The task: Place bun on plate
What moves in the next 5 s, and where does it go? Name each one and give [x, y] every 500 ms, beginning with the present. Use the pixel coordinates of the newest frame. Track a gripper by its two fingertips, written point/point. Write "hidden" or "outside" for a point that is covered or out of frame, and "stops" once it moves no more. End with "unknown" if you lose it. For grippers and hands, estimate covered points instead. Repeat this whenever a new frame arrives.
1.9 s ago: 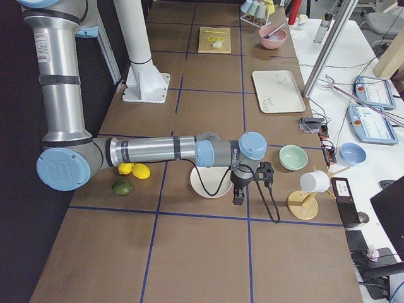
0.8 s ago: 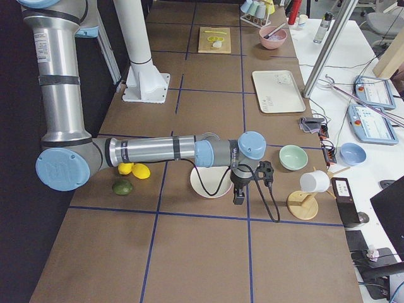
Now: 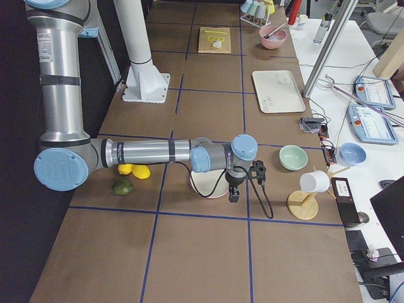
round white plate: [211, 181] [211, 181] [211, 181] [211, 181] [216, 171] [222, 155] [228, 124] [235, 92] [233, 86] [229, 87] [227, 88]
robot's right gripper: [230, 179]/[231, 199] [226, 185]/[226, 203] [221, 187]/[220, 204] [216, 189]/[215, 204] [212, 192]/[212, 195] [227, 169]/[227, 170] [240, 124]/[240, 125] [235, 98]/[235, 99] [230, 95]/[229, 95] [225, 96]/[225, 96] [225, 96]/[224, 97]

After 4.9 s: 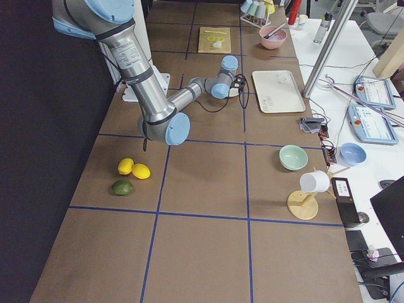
robot's left gripper: outside outside outside [228, 9]/[228, 14] [222, 24]/[221, 31] [222, 32]/[220, 39] [222, 34]/[220, 41] [222, 36]/[220, 43] [222, 38]/[221, 44] [221, 39]/[220, 45] [218, 43]/[218, 46]
robot's right gripper: [225, 96]/[224, 96] [225, 95]/[224, 98] [231, 88]/[227, 100] [245, 98]/[240, 112] [248, 125]/[244, 141] [247, 136]/[244, 153] stops

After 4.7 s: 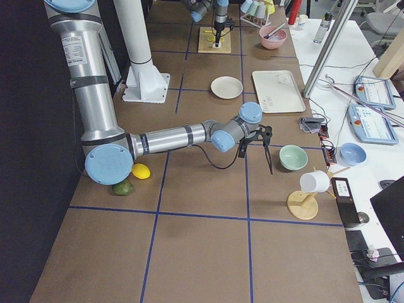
small white bun: [217, 44] [218, 48] [219, 52] [221, 61] [225, 76] [225, 85] [224, 88] stops
robot's left gripper: [220, 41]/[219, 46] [220, 43]/[219, 46] [222, 52]/[221, 54] [222, 65]/[221, 68] [227, 75]/[227, 79] [228, 83]/[227, 86] [226, 85]/[226, 89] [226, 85]/[226, 89] [226, 82]/[226, 90] [229, 75]/[228, 84] [231, 51]/[229, 59]

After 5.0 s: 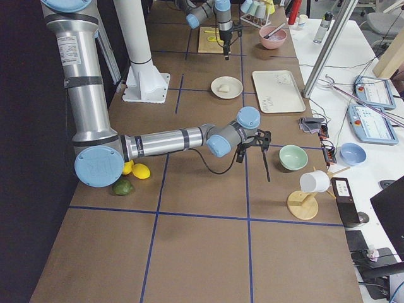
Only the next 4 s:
robot's left gripper: [231, 51]/[229, 59] [237, 27]/[235, 34] [240, 5]/[236, 11] outside/[237, 1] outside/[235, 1] stops
robot's right gripper: [244, 142]/[240, 159] [242, 155]/[240, 174] [239, 172]/[239, 192] [237, 187]/[239, 209] [231, 190]/[234, 211] [230, 191]/[234, 213] [230, 193]/[234, 214] [230, 190]/[234, 212] [230, 188]/[234, 209]

